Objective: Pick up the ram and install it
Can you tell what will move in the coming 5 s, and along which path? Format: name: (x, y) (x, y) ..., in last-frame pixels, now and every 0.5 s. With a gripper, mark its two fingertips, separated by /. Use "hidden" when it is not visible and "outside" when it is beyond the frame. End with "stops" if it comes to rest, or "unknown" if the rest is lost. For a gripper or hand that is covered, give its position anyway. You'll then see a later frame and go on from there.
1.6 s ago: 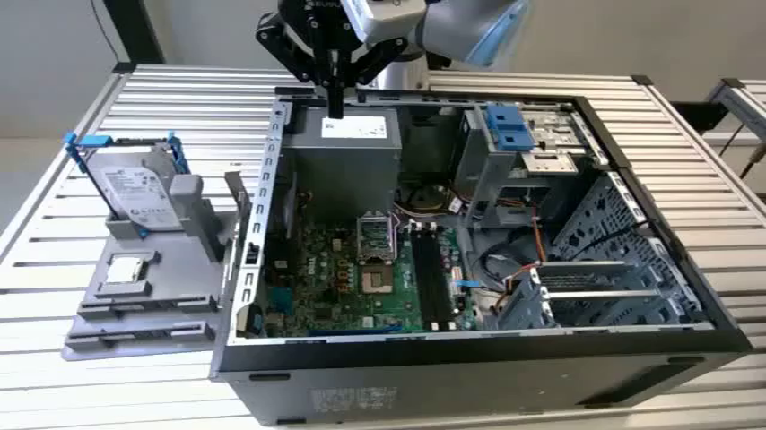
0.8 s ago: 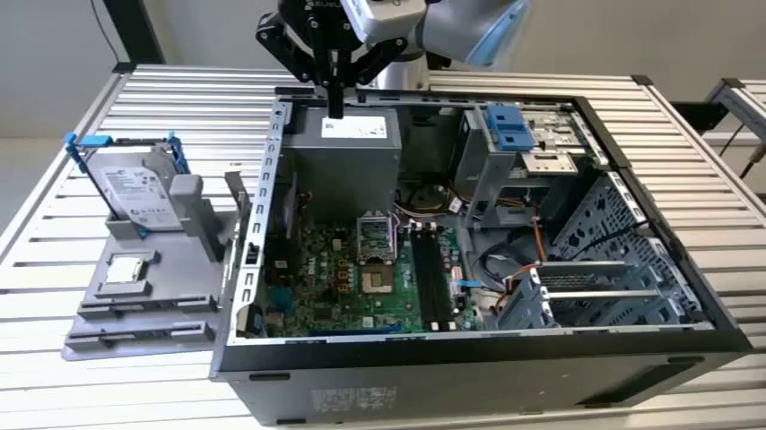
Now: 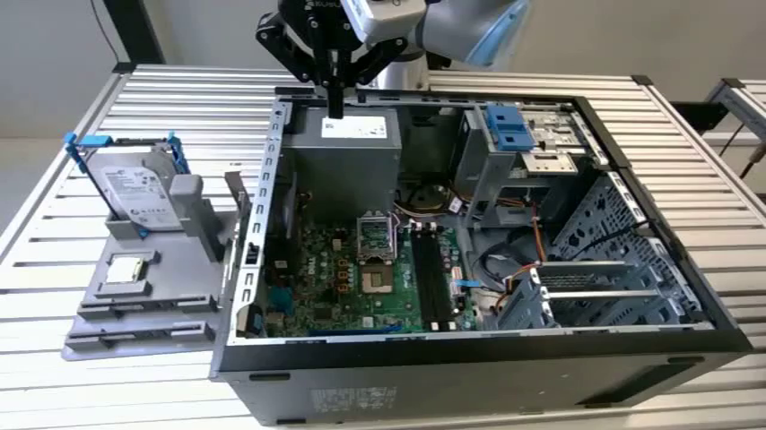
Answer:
black robot gripper: (332, 117)/(340, 117) (318, 117)/(326, 117) (303, 117)/(312, 117) (287, 117)/(295, 117) (270, 117)/(279, 117) (253, 117)/(261, 117) (238, 117)/(246, 117) (236, 117)/(244, 117) (231, 117)/(239, 117) (225, 117)/(233, 117) (214, 117)/(223, 117)

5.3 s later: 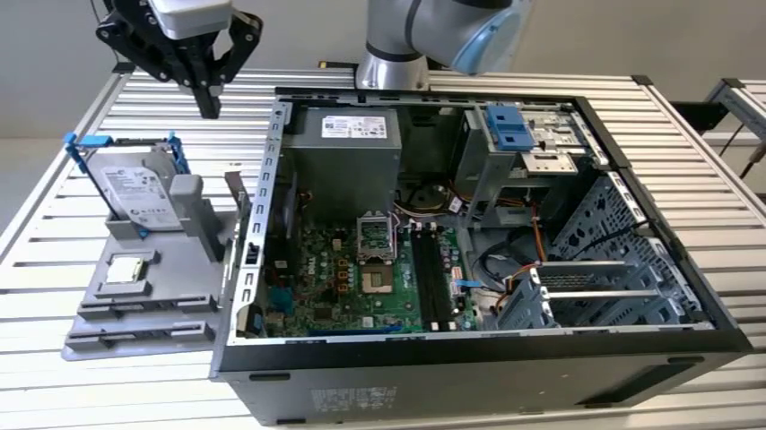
black robot gripper: (206, 117)/(214, 117) (190, 117)/(199, 117) (178, 117)/(187, 117) (165, 117)/(173, 117) (150, 117)/(158, 117) (132, 117)/(140, 117) (114, 117)/(122, 117) (98, 117)/(106, 117) (84, 118)/(93, 118) (80, 125)/(89, 125) (77, 131)/(85, 131)

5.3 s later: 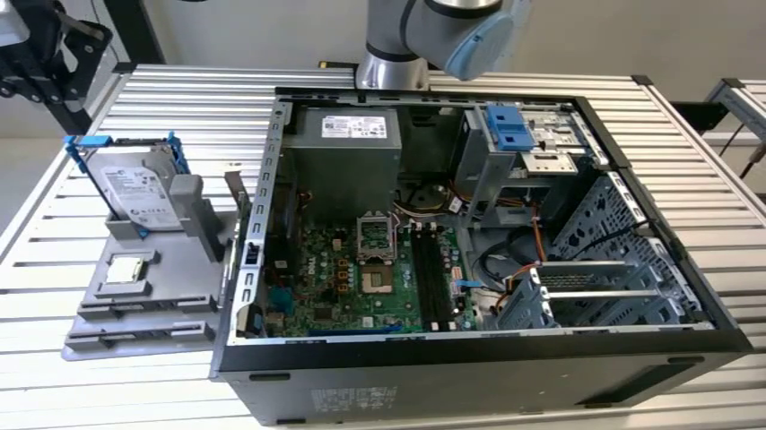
black robot gripper: (74, 135)/(83, 135) (66, 147)/(75, 147) (58, 160)/(67, 160) (50, 172)/(60, 172) (37, 192)/(47, 192) (25, 211)/(36, 211) (18, 220)/(30, 220) stops

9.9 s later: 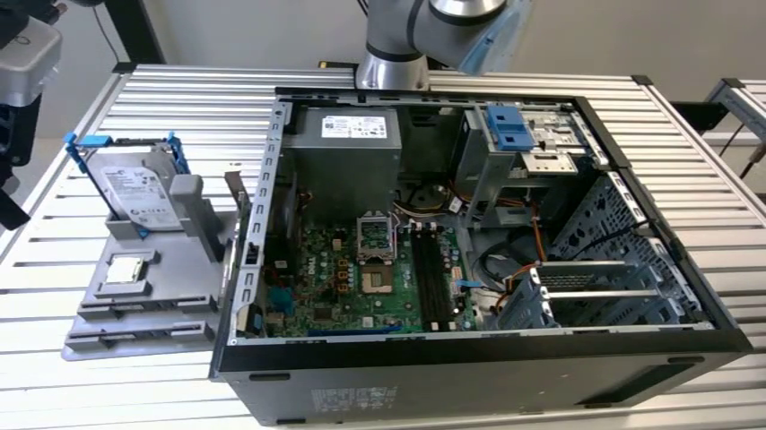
black robot gripper: (17, 227)/(25, 219) (17, 227)/(25, 219) (18, 227)/(24, 218) (18, 227)/(23, 217) (18, 227)/(23, 217) (20, 227)/(25, 217) (23, 228)/(29, 218) (28, 230)/(34, 221) (28, 233)/(35, 220) (26, 237)/(36, 218) (24, 242)/(38, 214)

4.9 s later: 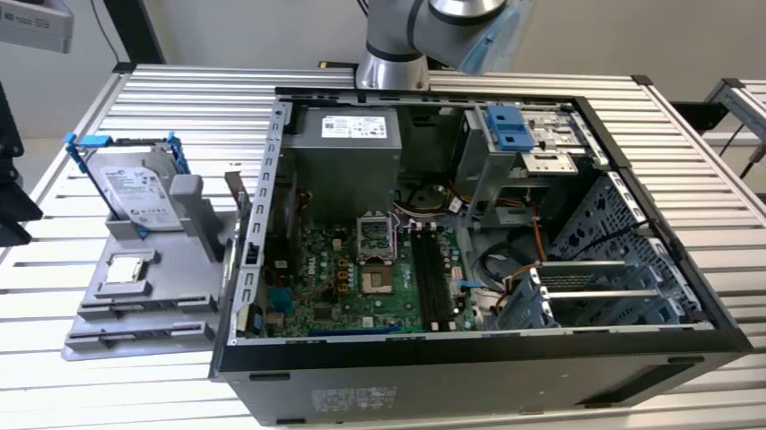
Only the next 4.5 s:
black robot gripper: (25, 240)/(37, 216) (19, 251)/(40, 204) (20, 253)/(43, 202) (27, 252)/(48, 202) (33, 255)/(54, 206) (37, 257)/(57, 208) (41, 260)/(61, 211) (47, 266)/(66, 217) (53, 272)/(71, 223) (56, 275)/(74, 227)

